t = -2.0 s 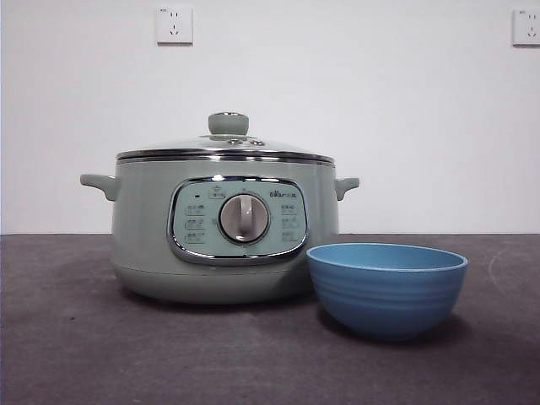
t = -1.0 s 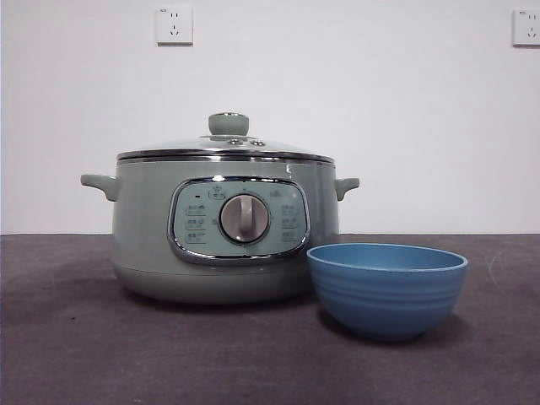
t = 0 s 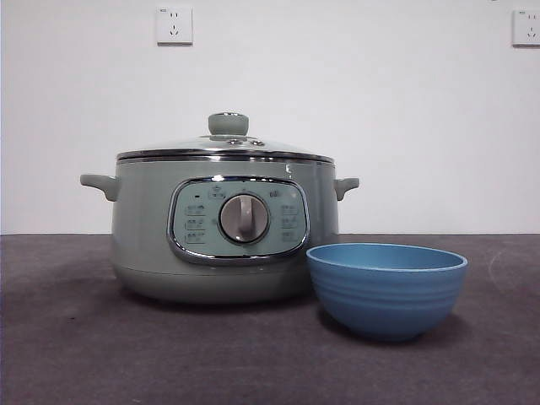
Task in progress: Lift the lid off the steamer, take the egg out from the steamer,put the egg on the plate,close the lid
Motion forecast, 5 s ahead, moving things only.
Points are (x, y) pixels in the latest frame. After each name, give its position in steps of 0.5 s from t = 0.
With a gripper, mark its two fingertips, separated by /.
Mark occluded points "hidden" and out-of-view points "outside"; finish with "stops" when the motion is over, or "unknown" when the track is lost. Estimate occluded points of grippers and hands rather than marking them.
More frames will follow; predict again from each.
glass lid with green knob: (225, 142) (225, 142) (225, 142) (225, 142) (225, 142) (223, 135) (185, 69) (145, 0) hidden hidden hidden
left gripper: outside outside (162, 28)/(203, 3) (198, 103)/(248, 83) (212, 137)/(259, 128) (212, 124)/(250, 122) (208, 110)/(246, 106) outside outside outside outside
right gripper: outside (456, 0)/(493, 8) (456, 0)/(493, 8) (456, 0)/(493, 8) (456, 0)/(493, 8) (456, 0)/(493, 8) (415, 0)/(458, 22) (303, 28)/(359, 70) (208, 106)/(273, 137) (187, 186)/(253, 195) (203, 222)/(251, 224)

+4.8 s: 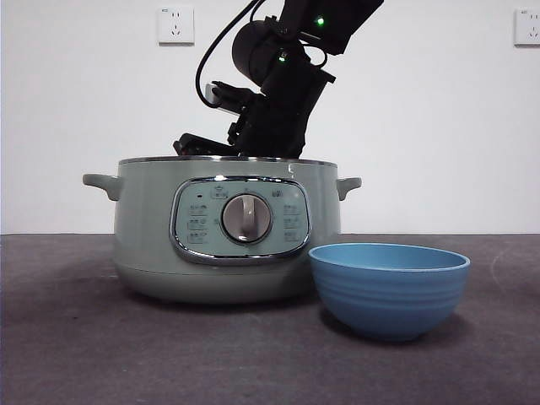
glass lid with green knob: hidden hidden hidden hidden hidden hidden hidden hidden (199, 84) (222, 128) (226, 139)
brown egg: hidden hidden (354, 0) (372, 110) (379, 244) hidden hidden hidden hidden hidden hidden
left gripper: outside outside outside outside outside outside outside outside (207, 97)/(247, 95) (211, 115)/(251, 113) (215, 130)/(254, 129)
right gripper: (192, 221)/(257, 224) (217, 220)/(245, 221) (304, 59)/(337, 60) (343, 117)/(391, 117) (346, 255)/(397, 252) (344, 288)/(393, 287) (353, 209)/(400, 215) (379, 24)/(421, 46) outside outside outside

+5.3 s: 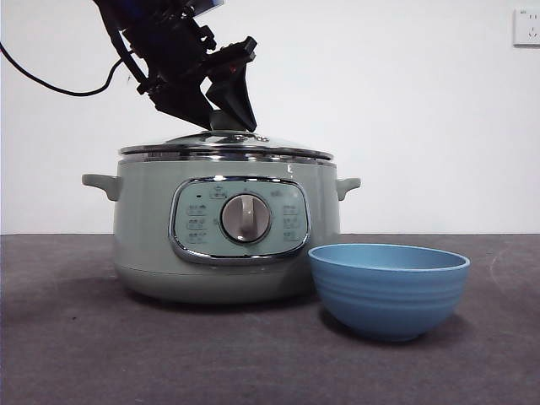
left gripper: (215, 132)/(254, 131) (219, 136)/(259, 135) (217, 134)/(259, 131) (197, 102)/(250, 90) (154, 19)/(196, 0) outside outside outside outside outside outside

